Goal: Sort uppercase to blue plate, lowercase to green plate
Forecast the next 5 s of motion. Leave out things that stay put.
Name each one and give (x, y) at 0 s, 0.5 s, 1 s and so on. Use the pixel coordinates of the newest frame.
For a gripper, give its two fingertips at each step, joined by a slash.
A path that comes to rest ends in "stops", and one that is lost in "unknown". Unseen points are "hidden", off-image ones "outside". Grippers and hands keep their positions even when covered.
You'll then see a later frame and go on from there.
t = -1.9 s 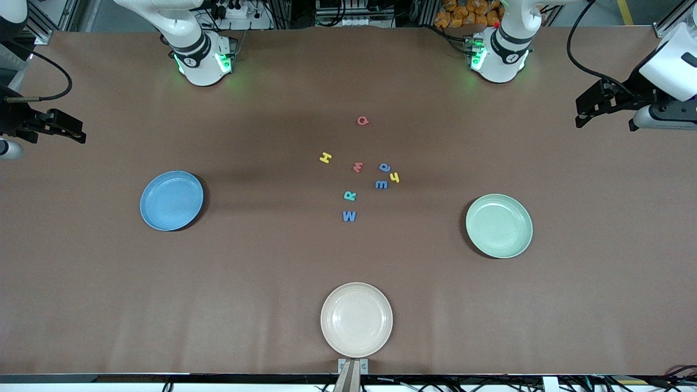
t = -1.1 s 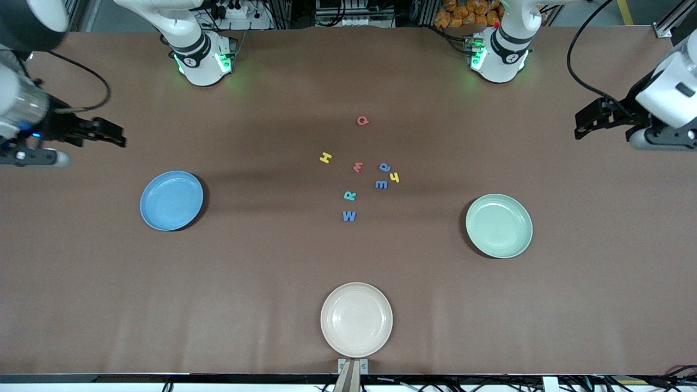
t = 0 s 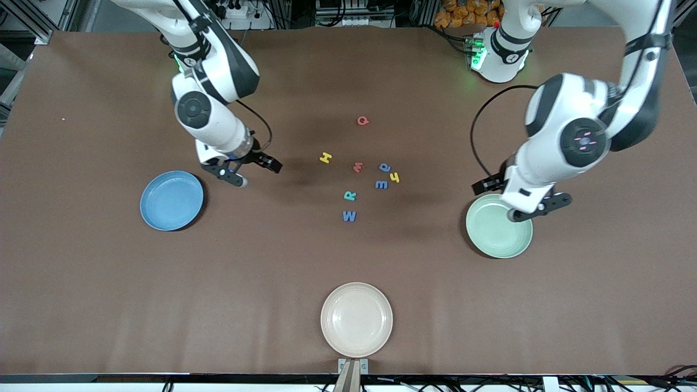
yellow letter H: (326, 158) hidden hidden hidden (326, 158) (326, 158) (325, 160) (324, 162) (320, 164) (305, 170) (292, 168)
robot's left gripper: (479, 191)/(511, 179) (437, 193)/(465, 182) (402, 181)/(430, 173) (396, 178)/(422, 171) (391, 178)/(417, 172) (391, 180)/(416, 173) (390, 180)/(416, 173) (388, 179)/(413, 173) (386, 178)/(412, 172) (392, 179)/(403, 176) (397, 180)/(406, 178)
robot's right gripper: (253, 158)/(277, 170) (285, 157)/(306, 172) (304, 152)/(322, 168) (314, 155)/(330, 172) (320, 155)/(333, 169) (323, 154)/(335, 164) (323, 156)/(334, 165) (322, 160)/(329, 166) (320, 161)/(328, 167) (301, 168)/(309, 173) (285, 163)/(294, 168)

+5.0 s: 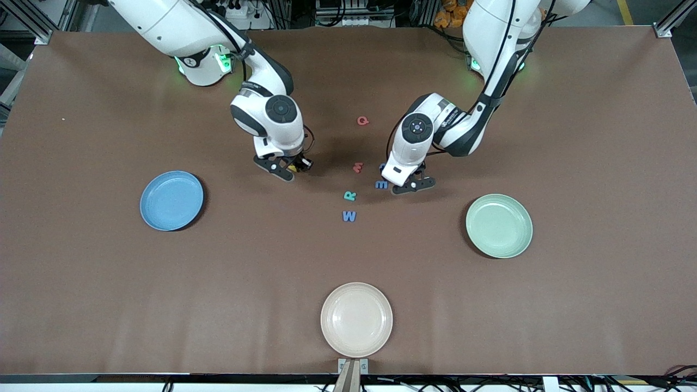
yellow letter H: (292, 168) hidden hidden hidden (187, 196) stops
robot's left gripper: (395, 180)/(404, 177) (429, 191)/(437, 188) (502, 215)/(509, 211) (507, 227)/(525, 216) (477, 225)/(502, 210) (423, 208)/(450, 196) (394, 204)/(415, 186) (383, 211)/(395, 187) (387, 221)/(389, 194) (391, 219)/(387, 192) (380, 207)/(376, 181)
robot's right gripper: (288, 164)/(296, 169) (237, 170)/(248, 171) (188, 183)/(199, 181) (177, 189)/(189, 186) (177, 186)/(200, 182) (228, 167)/(250, 168) (288, 136)/(303, 139) (322, 113)/(340, 118) (327, 109)/(346, 115) (340, 113)/(360, 121) (345, 115)/(364, 125)

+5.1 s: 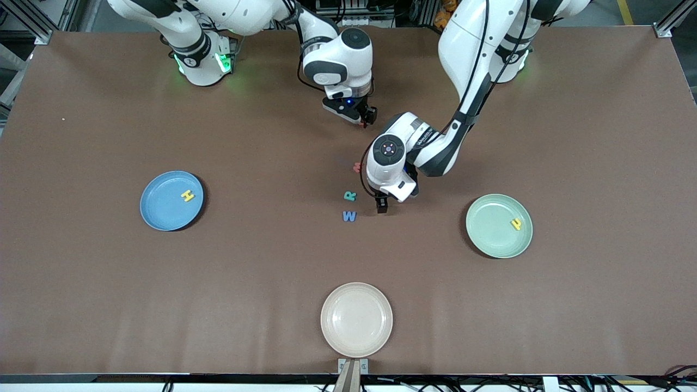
red letter Q: (363, 121) (363, 121) (363, 121) (363, 121) (363, 121) (364, 122) (361, 126) (356, 134) hidden hidden hidden
blue letter m: hidden hidden hidden hidden hidden hidden hidden (424, 220) (473, 235) (493, 238) (486, 236)
robot's left gripper: (380, 206)/(376, 180) (381, 206)/(379, 180) (382, 203)/(379, 178) (385, 206)/(382, 181) (383, 205)/(381, 180) (382, 203)/(380, 182) (384, 200)/(382, 192) (422, 225)/(420, 217) (484, 242)/(481, 234) (500, 244)/(494, 228) (473, 242)/(467, 212)
robot's right gripper: (345, 117)/(364, 126) (350, 120)/(369, 129) (354, 118)/(372, 127) (356, 118)/(372, 126) (359, 119)/(371, 125) (361, 120)/(371, 124) (358, 125)/(368, 129) (346, 132)/(357, 136) (316, 138)/(327, 140) (272, 151)/(285, 152) (222, 160)/(235, 158)

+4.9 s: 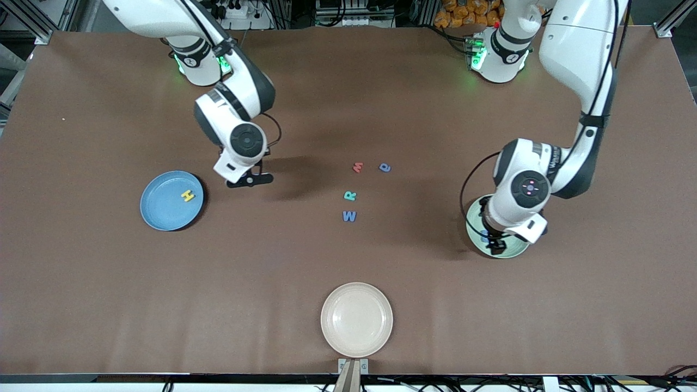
robot's left gripper: (490, 246)/(482, 217) (418, 221)/(420, 193) (365, 199)/(374, 175) (347, 168)/(360, 148) (350, 164)/(364, 143) (351, 172)/(365, 152) (355, 179)/(368, 158) (352, 182)/(365, 161) (351, 182)/(364, 161) (352, 179)/(358, 169) (354, 175)/(356, 173)
robot's right gripper: (237, 157)/(250, 155) (177, 174)/(190, 169) (159, 187)/(176, 179) (153, 189)/(181, 176) (171, 179)/(200, 171) (209, 169)/(238, 166) (237, 168)/(265, 167) (255, 171)/(283, 173) (267, 172)/(293, 176) (280, 169)/(306, 173) (282, 174)/(309, 178)

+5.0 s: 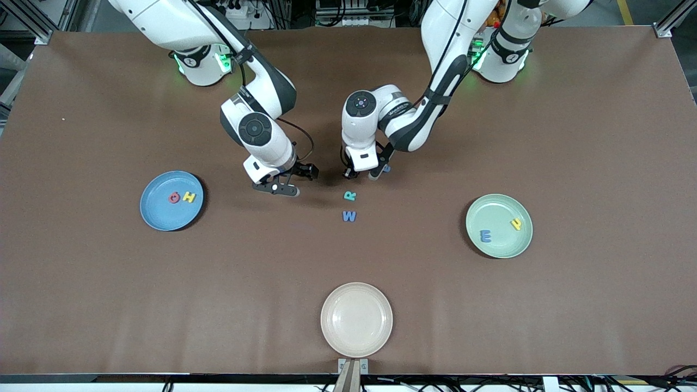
red letter w: hidden hidden (419, 212) (473, 224) hidden hidden (512, 233) stops
robot's left gripper: (354, 175)/(356, 173) (357, 179)/(358, 177) (396, 200)/(397, 197) (488, 230)/(489, 227) (507, 232)/(510, 216) (501, 237)/(507, 209) (496, 236)/(502, 208) stops
robot's right gripper: (282, 173)/(309, 178) (283, 175)/(310, 178) (292, 175)/(319, 178) (318, 185)/(346, 188) (331, 193)/(358, 197) (336, 195)/(361, 199) (342, 192)/(365, 197) (337, 192)/(359, 197) stops

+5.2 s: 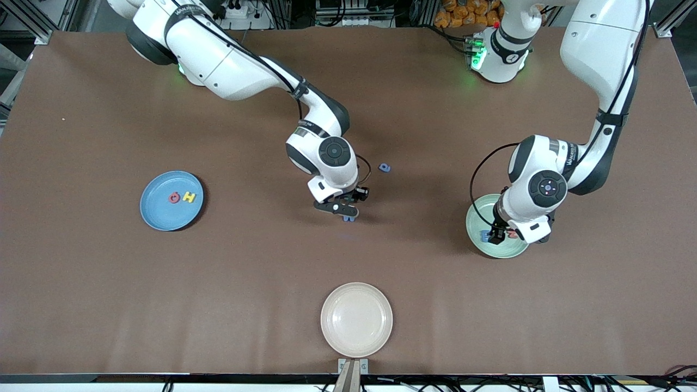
robot's left gripper: (491, 235)/(498, 207) (491, 235)/(498, 207) (489, 235)/(496, 206) (464, 227)/(472, 199) (412, 204)/(418, 177) (381, 182)/(387, 157) (379, 180)/(385, 156) (378, 179)/(384, 155) (381, 183)/(387, 160) (380, 183)/(386, 160) (381, 178)/(383, 168)
robot's right gripper: (338, 196)/(355, 199) (342, 196)/(353, 199) (341, 197)/(351, 199) (323, 199)/(334, 200) (282, 198)/(294, 198) (221, 194)/(233, 192) (163, 197)/(174, 191) (149, 203)/(160, 195) (144, 206)/(165, 191) (145, 201)/(167, 187) (178, 185)/(203, 177)

